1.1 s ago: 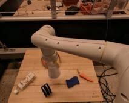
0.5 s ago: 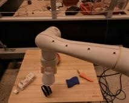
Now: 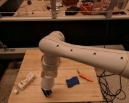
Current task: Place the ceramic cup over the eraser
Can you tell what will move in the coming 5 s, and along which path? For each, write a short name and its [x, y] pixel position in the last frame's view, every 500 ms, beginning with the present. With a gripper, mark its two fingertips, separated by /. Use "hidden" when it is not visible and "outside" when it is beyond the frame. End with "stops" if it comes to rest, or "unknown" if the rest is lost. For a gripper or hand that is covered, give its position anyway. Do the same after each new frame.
white ceramic cup: [48, 83] [45, 86] [44, 87] [44, 88] [44, 88] [44, 89] [44, 89] [44, 89] stops
robot's right gripper: [51, 77]/[49, 77] [48, 80]/[47, 80] [48, 82]/[45, 82] [47, 82]/[45, 83] [46, 83]/[45, 83] [46, 83]/[45, 84] [47, 84]/[45, 84] [47, 84]/[46, 84] [47, 84]/[46, 84] [47, 84]/[46, 84] [48, 84]/[46, 85]

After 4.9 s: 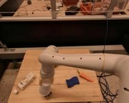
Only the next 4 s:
robot's right gripper: [48, 84]/[46, 85] [49, 84]/[45, 85] [50, 84]/[45, 85] [51, 84]/[44, 85] [52, 84]/[44, 85] [53, 84]/[43, 85] [53, 84]/[43, 85] [54, 84]/[43, 86] [55, 83]/[41, 86]

